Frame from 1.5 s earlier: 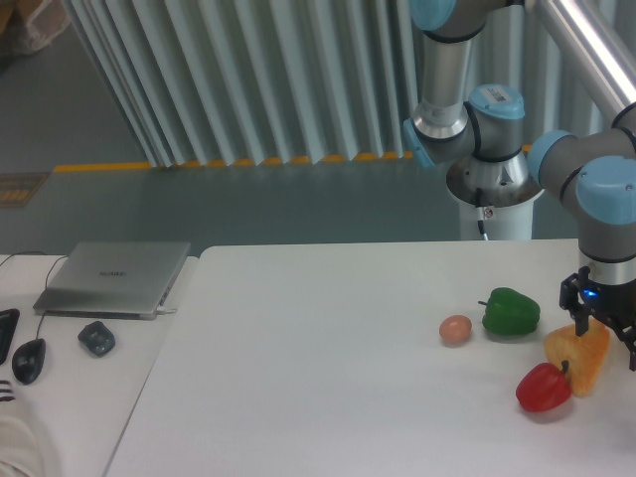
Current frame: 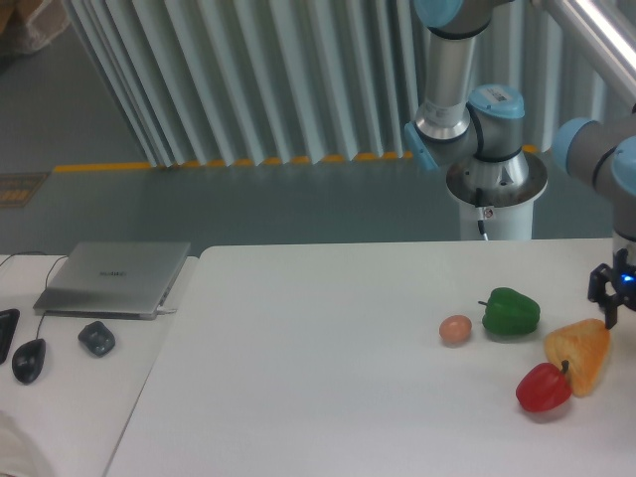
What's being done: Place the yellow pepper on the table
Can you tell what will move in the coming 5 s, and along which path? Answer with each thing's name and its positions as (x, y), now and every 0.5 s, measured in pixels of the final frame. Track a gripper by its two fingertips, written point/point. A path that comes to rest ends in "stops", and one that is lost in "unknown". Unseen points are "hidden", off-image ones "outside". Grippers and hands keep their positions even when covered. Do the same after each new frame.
gripper: outside/(620, 325) outside outside outside outside outside outside outside outside outside outside

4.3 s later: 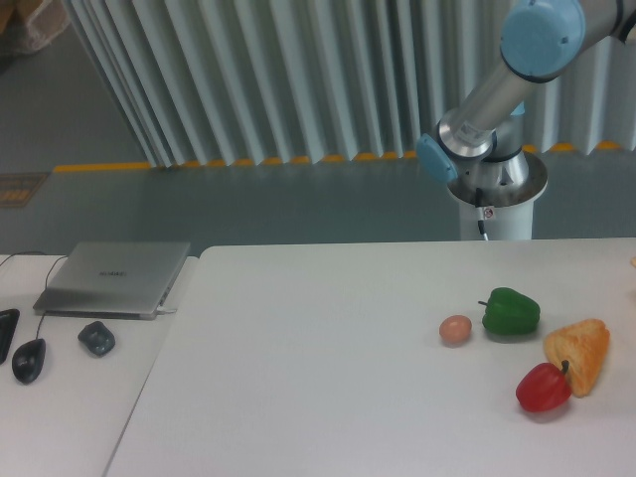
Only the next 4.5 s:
yellow bell pepper: hidden hidden hidden hidden (634, 325) (601, 323) (545, 325) (508, 340) (465, 339) (422, 338)
gripper: outside outside outside outside outside (620, 331)/(588, 310) (551, 336)/(524, 315) (577, 342)/(530, 307) (607, 346)/(556, 312) outside/(619, 320)

